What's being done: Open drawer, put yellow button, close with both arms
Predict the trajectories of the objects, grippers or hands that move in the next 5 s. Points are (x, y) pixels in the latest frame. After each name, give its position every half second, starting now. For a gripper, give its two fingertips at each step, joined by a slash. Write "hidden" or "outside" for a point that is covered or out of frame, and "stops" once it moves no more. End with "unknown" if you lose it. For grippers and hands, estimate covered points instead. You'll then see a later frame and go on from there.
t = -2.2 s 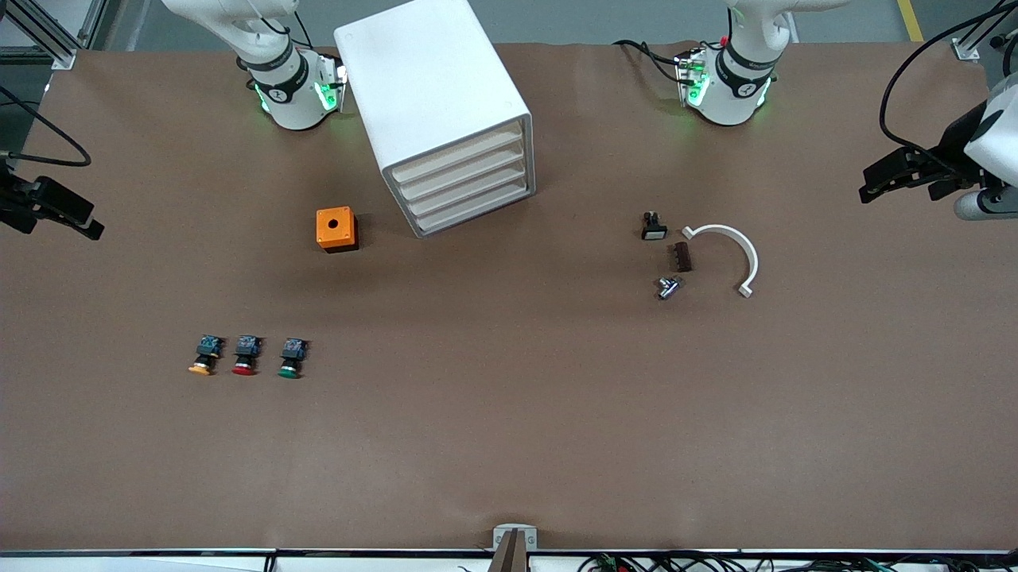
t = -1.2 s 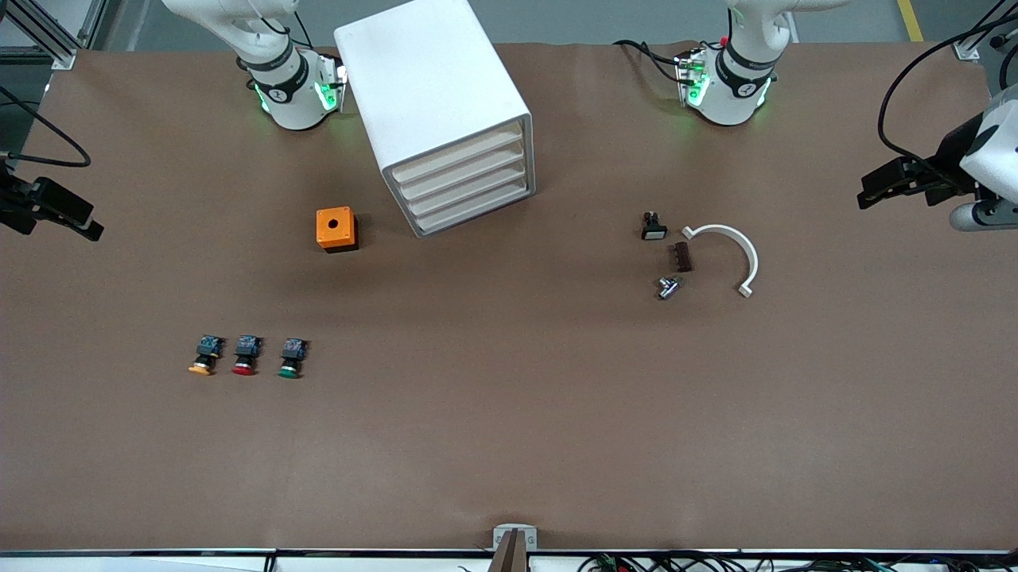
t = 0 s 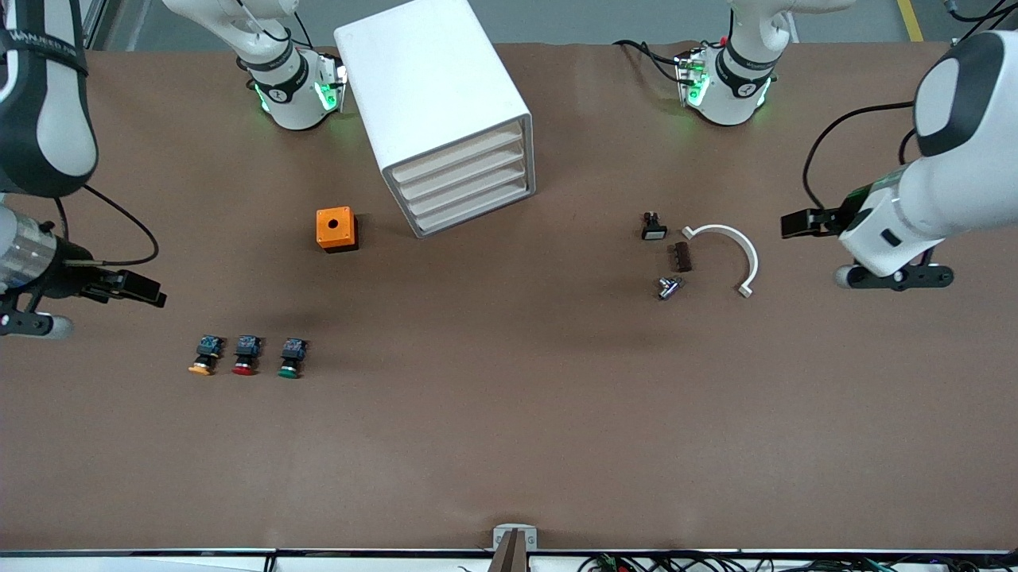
yellow push button: (205, 354) (205, 354) (205, 354) (205, 354) (205, 354) (205, 355) (200, 359) (188, 355) (178, 341) (184, 312) (190, 283)
white cabinet drawer: (442, 119) (442, 119) (442, 119) (442, 119) (442, 119) (442, 119) (442, 119) (442, 119) (443, 121) (447, 129) (452, 138)
robot's left gripper: (783, 234)/(840, 232) (689, 254)/(733, 225) (611, 256)/(638, 212) (565, 239)/(577, 194) (532, 214)/(538, 173) (515, 204)/(517, 172) (497, 175)/(498, 156) (487, 156)/(487, 138) (482, 137)/(482, 129) (482, 134)/(482, 130) (489, 148)/(489, 143)
robot's right gripper: (111, 299)/(162, 303) (138, 325)/(184, 327) (168, 337)/(209, 340) (179, 341)/(218, 346) (186, 342)/(223, 347) (201, 346)/(218, 347) (196, 351)/(213, 352) (183, 348)/(201, 348) (170, 328)/(188, 330) (176, 302)/(196, 306) (187, 265)/(207, 274)

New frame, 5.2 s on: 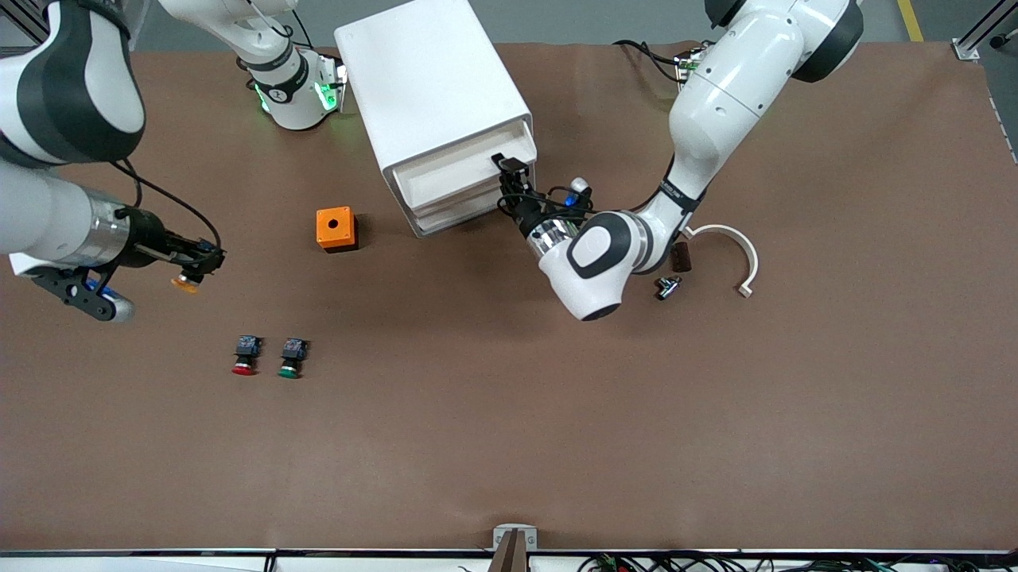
yellow push button: (193, 272) (229, 237) (301, 216) (372, 205) (434, 202) (473, 208) (487, 215) stops
white cabinet drawer: (453, 141) (467, 170) (475, 184) stops
robot's left gripper: (494, 158)/(494, 154) (510, 186)/(510, 182) (521, 204)/(521, 199) (522, 219)/(527, 193) (516, 236)/(534, 196) (524, 255)/(549, 213) (524, 271)/(554, 231) (524, 284)/(559, 250) (518, 285)/(558, 258) (508, 280)/(551, 258) (497, 274)/(542, 254)
robot's right gripper: (199, 250)/(219, 261) (238, 215)/(256, 231) (321, 193)/(336, 211) (386, 186)/(398, 205) (454, 184)/(464, 202) (486, 194)/(495, 212) (498, 204)/(506, 221) (486, 198)/(502, 232) (422, 204)/(449, 244) (346, 223)/(384, 257) (261, 255)/(307, 279)

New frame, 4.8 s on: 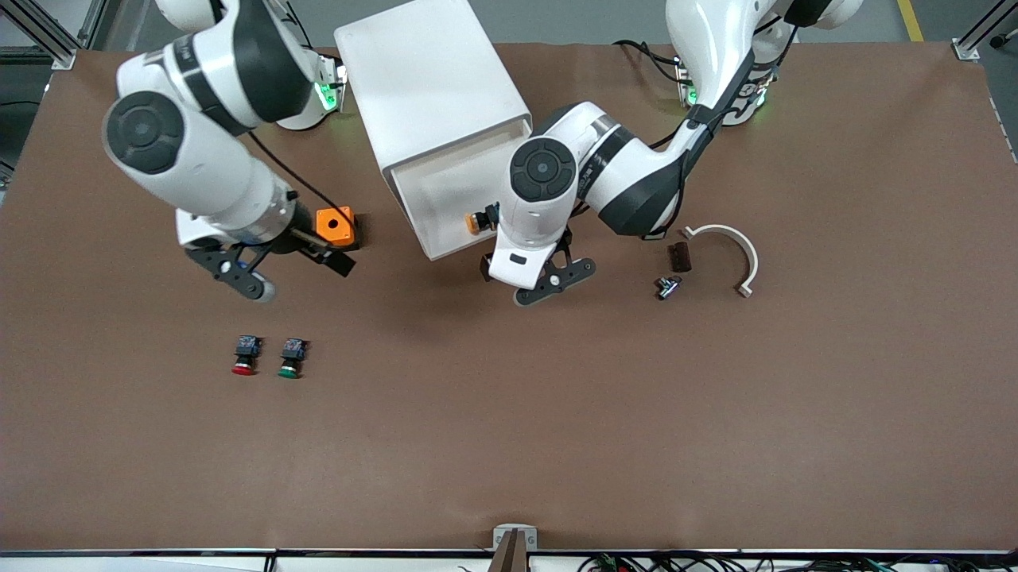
yellow push button: (488, 218) (488, 218) (488, 218) hidden (475, 191) (464, 173) (459, 160) (455, 152) stops
white cabinet drawer: (476, 186) (476, 186) (476, 186) (474, 182) (463, 161) (453, 141) (446, 128) (443, 120) stops
robot's left gripper: (501, 275)/(545, 254) (493, 270)/(537, 251) (483, 257)/(527, 240) (477, 246)/(520, 229) (466, 226)/(508, 206) (458, 210)/(497, 187) (451, 193)/(489, 169) (447, 182)/(485, 158) (448, 188)/(485, 164) (494, 214)/(537, 190) (603, 216)/(657, 199)
robot's right gripper: (305, 239)/(348, 267) (215, 266)/(262, 286) (145, 278)/(194, 290) (88, 262)/(139, 268) (75, 235)/(130, 241) (75, 213)/(132, 220) stops

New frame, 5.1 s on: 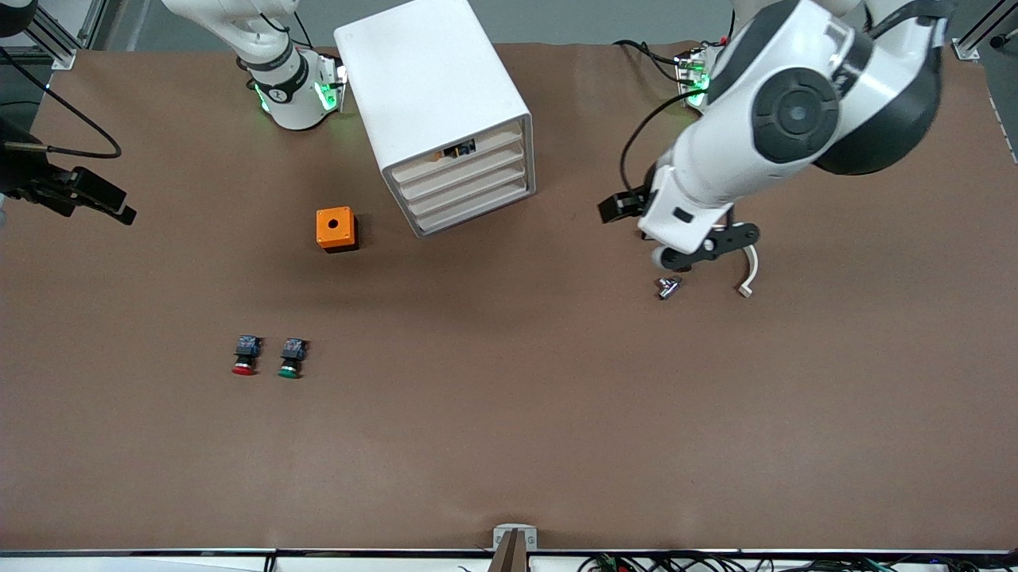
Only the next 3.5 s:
robot's left gripper: (614, 215)/(669, 200) (728, 229)/(785, 225) (822, 191)/(881, 195) (845, 211)/(908, 213) (864, 227)/(929, 228) (868, 227)/(933, 227) (859, 226)/(925, 226) (857, 225)/(924, 226)
robot's right gripper: (75, 212)/(131, 220) (74, 233)/(129, 240) stops

